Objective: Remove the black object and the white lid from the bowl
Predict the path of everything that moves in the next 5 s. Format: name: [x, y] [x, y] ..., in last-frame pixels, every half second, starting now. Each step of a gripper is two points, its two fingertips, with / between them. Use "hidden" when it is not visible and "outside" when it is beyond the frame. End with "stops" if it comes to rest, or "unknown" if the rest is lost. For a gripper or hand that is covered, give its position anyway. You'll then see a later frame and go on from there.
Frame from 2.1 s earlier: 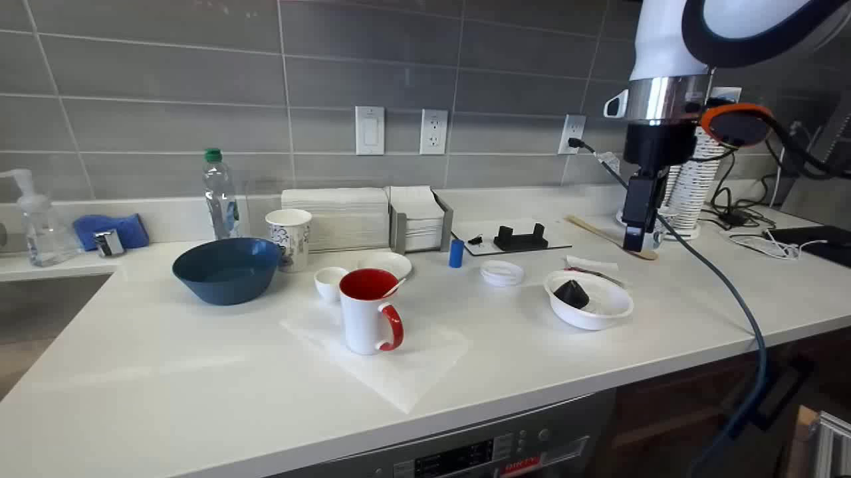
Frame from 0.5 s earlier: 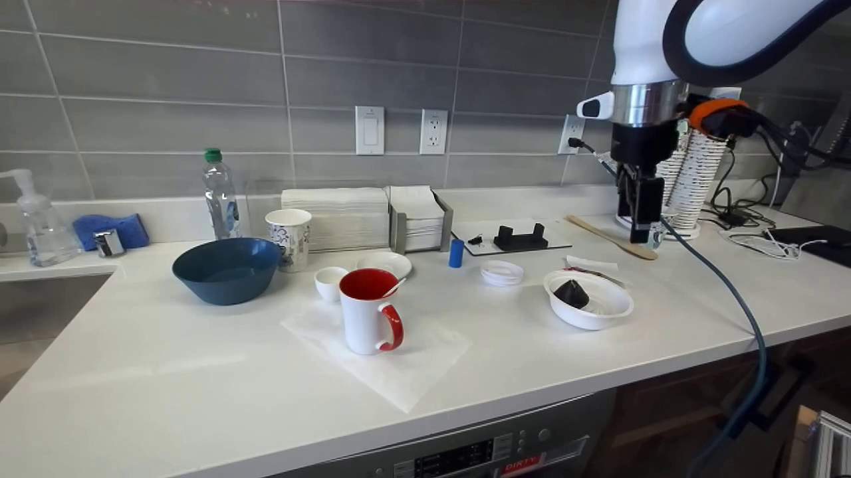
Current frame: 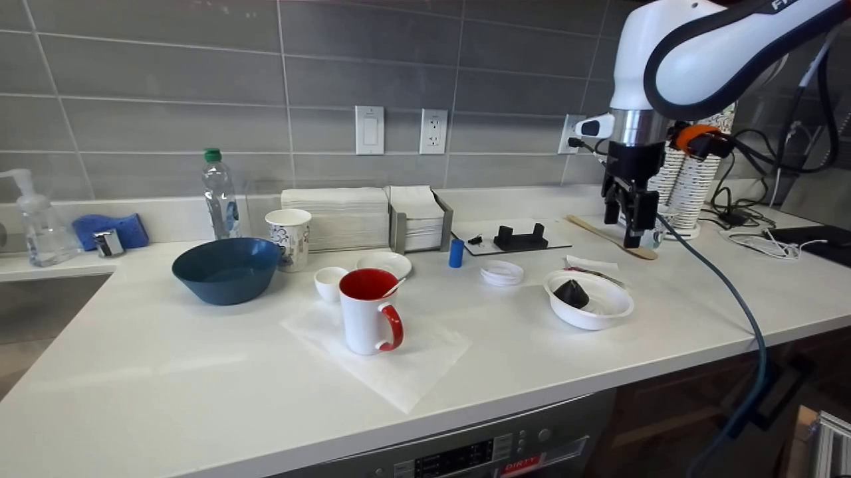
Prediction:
black plastic object: [572, 293] [572, 293] [572, 293] [572, 293] [572, 293] [570, 290] [568, 286] [566, 273] [565, 239] [564, 205] [548, 226]
gripper: [612, 223]/[630, 246] [608, 235]/[629, 258] [595, 260]/[619, 283] [578, 273]/[599, 298] [572, 288]/[593, 313] [568, 292]/[583, 310] [568, 296]/[574, 305] [569, 272]/[575, 281] [579, 213]/[582, 220] [568, 205]/[569, 211] [558, 219]/[559, 231]

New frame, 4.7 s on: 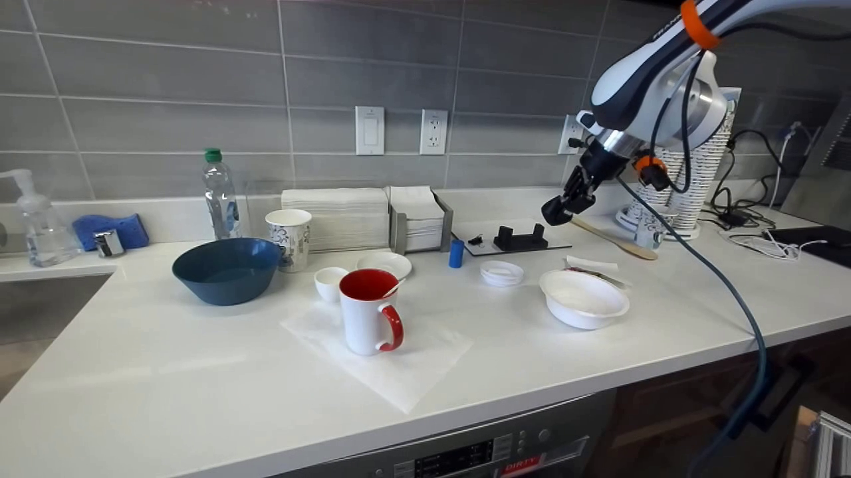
black plastic object: [556, 211] [541, 239] [535, 252] stops
white plastic lid: [576, 297] [576, 297] [576, 297] [576, 297] [576, 297] [576, 297] [578, 299] [578, 300] [578, 299] [579, 281] [562, 247]
gripper: [559, 213]/[560, 219] [566, 219]/[570, 237] [578, 229]/[597, 251] [572, 251]/[598, 273] [572, 262]/[602, 284] [569, 276]/[583, 288] [563, 286]/[572, 294] [559, 294]/[564, 299] [559, 296]/[560, 297] [564, 273]/[565, 273] [557, 234]/[557, 234]

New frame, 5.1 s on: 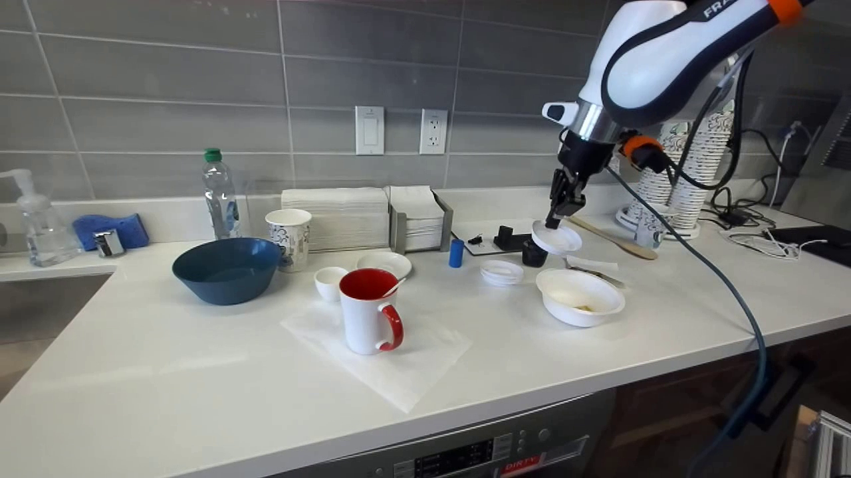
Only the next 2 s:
white plastic lid: [556, 238] [529, 237] [510, 251] [502, 263] [500, 268]
gripper: [550, 226]/[550, 227] [530, 223]/[530, 223] [517, 247]/[517, 247] [509, 257]/[504, 261] [522, 240]/[512, 251]

